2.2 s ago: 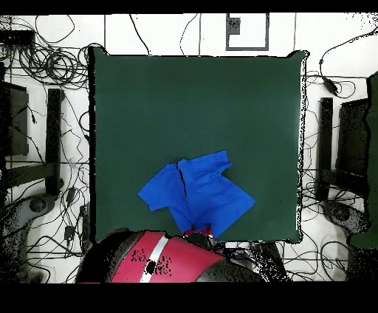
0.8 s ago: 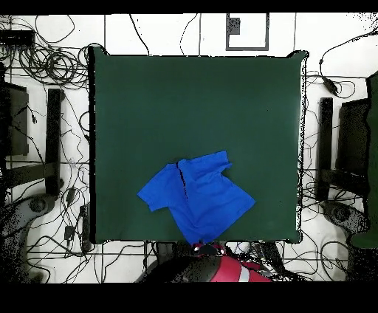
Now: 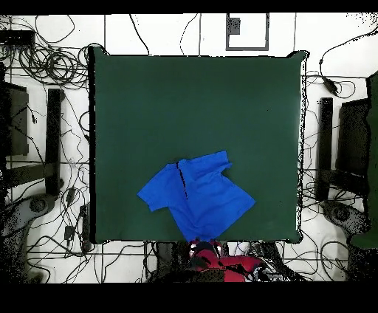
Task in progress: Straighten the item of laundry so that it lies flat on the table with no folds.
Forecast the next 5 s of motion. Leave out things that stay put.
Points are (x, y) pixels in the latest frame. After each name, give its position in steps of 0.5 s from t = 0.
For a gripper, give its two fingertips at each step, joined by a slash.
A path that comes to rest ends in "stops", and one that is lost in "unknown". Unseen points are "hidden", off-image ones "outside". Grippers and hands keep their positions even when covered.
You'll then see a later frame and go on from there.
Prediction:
gripper: (199, 237)/(210, 238) (197, 239)/(208, 240) (197, 237)/(207, 238) (195, 229)/(206, 230) (200, 223)/(211, 225) (201, 217)/(212, 218) (205, 206)/(216, 208) (207, 200)/(218, 202) (208, 199)/(219, 201) (210, 194)/(221, 196) (213, 188)/(224, 191)

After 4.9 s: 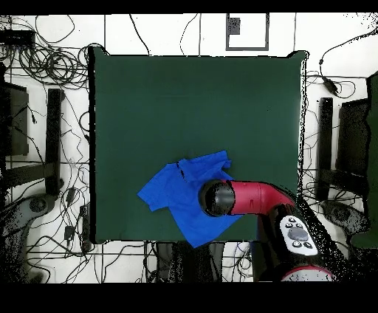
gripper: (213, 188)/(224, 191) (212, 184)/(223, 187) (212, 186)/(223, 189) (213, 186)/(224, 189) (217, 177)/(228, 180) (218, 169)/(229, 172) (211, 166)/(222, 169) (203, 167)/(214, 170) (197, 168)/(208, 170) (190, 171)/(201, 172) (191, 171)/(201, 172)

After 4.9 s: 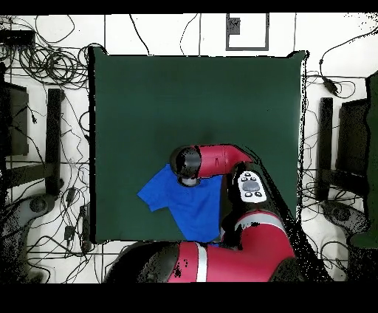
gripper: (190, 171)/(201, 172) (191, 170)/(201, 171) (191, 169)/(201, 170) (189, 165)/(200, 167) (182, 153)/(192, 155) (177, 149)/(187, 152) (173, 151)/(184, 154) (176, 156)/(187, 159) (179, 156)/(190, 159) (180, 154)/(191, 157) (182, 153)/(193, 156)

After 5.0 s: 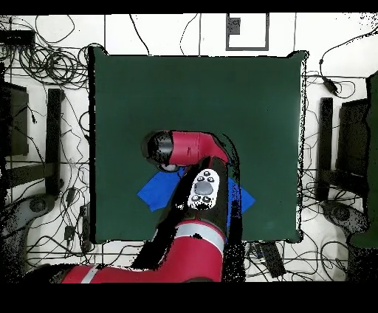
gripper: (182, 153)/(193, 156) (186, 151)/(196, 154) (186, 155)/(196, 158) (187, 157)/(197, 160) (189, 162)/(199, 165) stops

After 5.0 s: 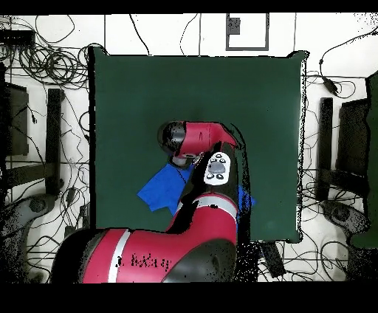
gripper: (191, 161)/(201, 163) (190, 161)/(200, 164) (190, 160)/(200, 163) (189, 159)/(200, 161) (189, 156)/(200, 159) (189, 152)/(200, 154) (189, 154)/(200, 157) (191, 157)/(202, 159) (199, 164)/(209, 166) (205, 167)/(215, 170) (203, 165)/(213, 168)

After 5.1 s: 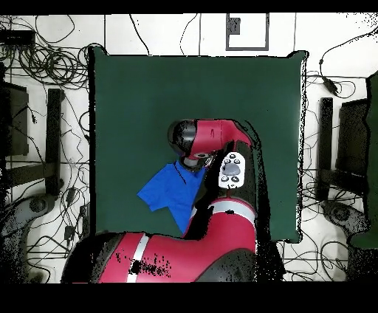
gripper: (203, 165)/(213, 167) (202, 164)/(212, 166) (199, 162)/(209, 163) (195, 160)/(205, 162) (196, 161)/(206, 163) (196, 162)/(206, 164) (196, 163)/(206, 164) (196, 162)/(207, 164) (197, 161)/(207, 162) (196, 151)/(206, 153) (196, 150)/(206, 151)

